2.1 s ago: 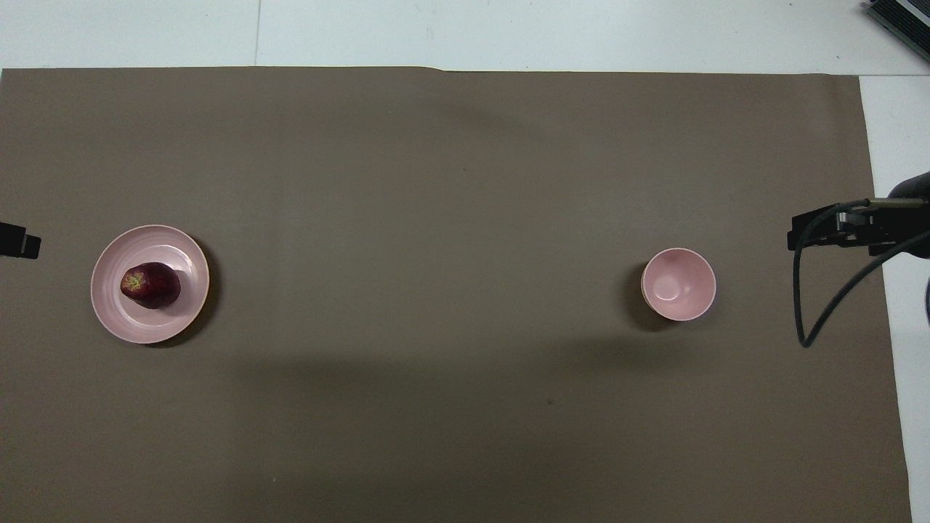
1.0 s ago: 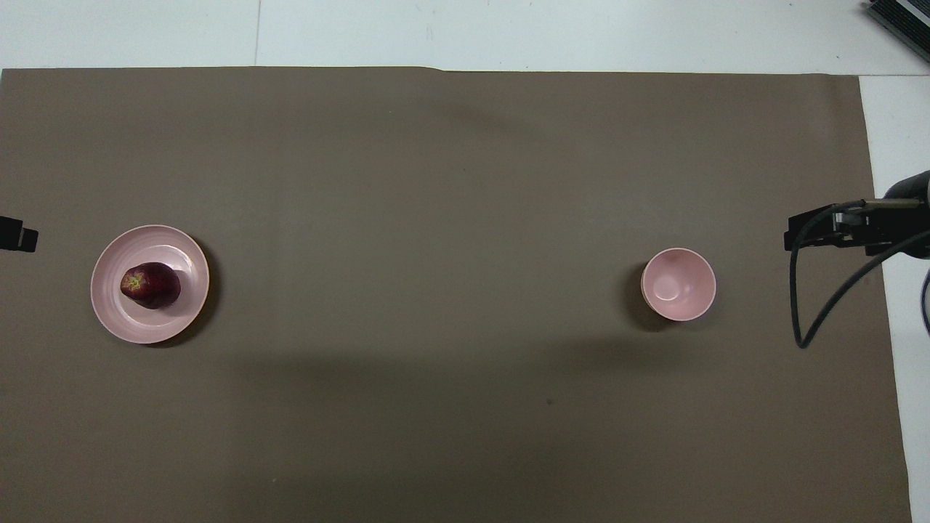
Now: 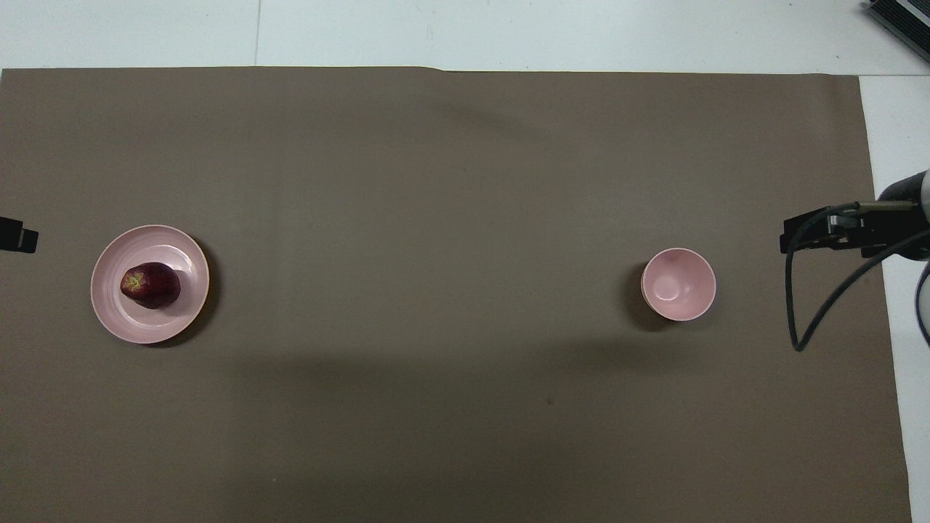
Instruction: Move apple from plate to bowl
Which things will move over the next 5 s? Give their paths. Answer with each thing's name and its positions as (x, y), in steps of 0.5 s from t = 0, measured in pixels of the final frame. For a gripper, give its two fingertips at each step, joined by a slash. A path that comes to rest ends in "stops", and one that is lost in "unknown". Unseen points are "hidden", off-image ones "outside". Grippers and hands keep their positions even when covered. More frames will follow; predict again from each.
dark red apple: (150, 285) (150, 285) (150, 285) (150, 285) (150, 285) (149, 285) (145, 286) (145, 292) (184, 269) (248, 244) (327, 217)
robot's left gripper: (25, 240)/outside (26, 242)/outside (27, 248)/outside (95, 261)/(22, 256) (125, 268)/(61, 265) (150, 274)/(93, 270) (162, 276)/(114, 274) (158, 284)/(123, 282) (185, 258)/(156, 264) (272, 216)/(254, 232) (356, 198)/(339, 218)
robot's right gripper: (863, 248)/(786, 244) (886, 260)/(805, 256) (886, 254)/(803, 252) (817, 269)/(748, 258) (703, 291)/(655, 270) (613, 282)/(576, 253) (550, 279)/(507, 249) (548, 281)/(504, 250) (548, 281)/(505, 248) (539, 284)/(497, 241) (522, 287)/(481, 242)

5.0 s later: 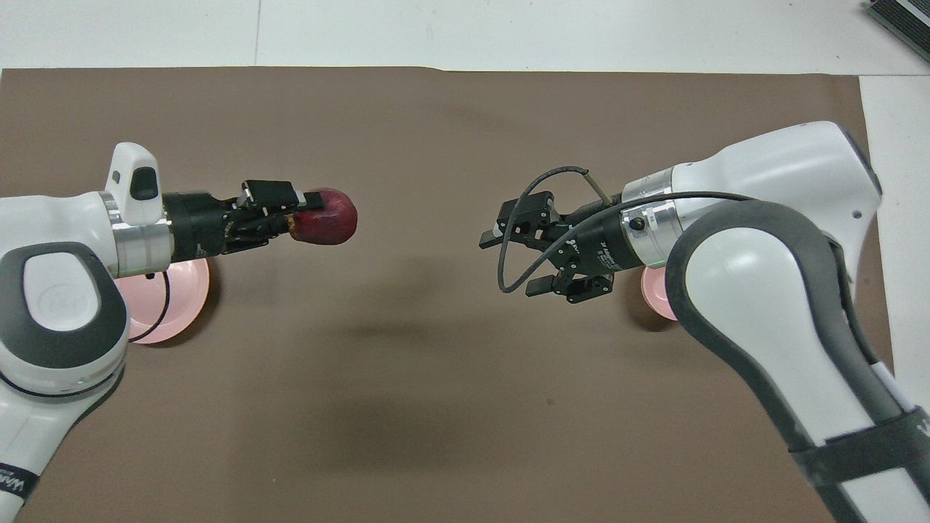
dark red apple: (323, 216) (404, 229) (445, 246) (453, 250) (453, 250) (462, 247) (515, 247) (602, 242) (671, 254) (687, 274) (681, 288)
robot's left gripper: (352, 197)/(335, 218) (415, 216)/(396, 236) (440, 227)/(420, 247) (450, 231)/(429, 252) (450, 230)/(428, 252) (443, 225)/(412, 258) (367, 260)/(319, 273) (252, 247)/(190, 242) (102, 220)/(22, 211) (53, 226)/outside (55, 229)/outside
robot's right gripper: (523, 287)/(481, 243) (500, 281)/(468, 225) (474, 277)/(449, 216) (466, 272)/(446, 224) (466, 269)/(447, 225) (502, 255)/(473, 216) (562, 242)/(519, 226) (628, 220)/(582, 226) (690, 233)/(646, 245) (706, 257)/(667, 268) (700, 276)/(663, 286)

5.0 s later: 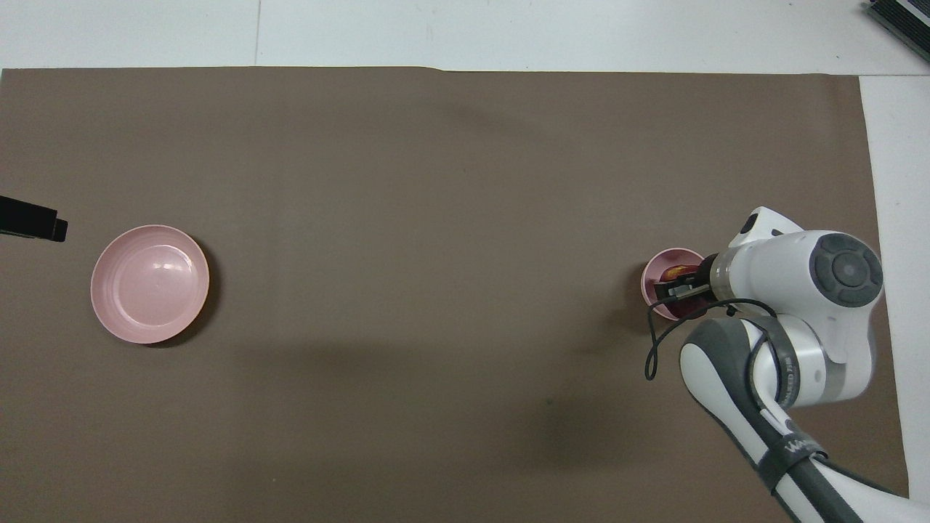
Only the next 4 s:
robot's right gripper: (701, 276)/(663, 286) (702, 279)/(659, 291) (730, 251)/(676, 264) (761, 231)/(701, 235) (799, 224)/(732, 227) (835, 227)/(761, 227) (854, 233)/(776, 234) (865, 234)/(785, 235) (863, 232)/(784, 232)

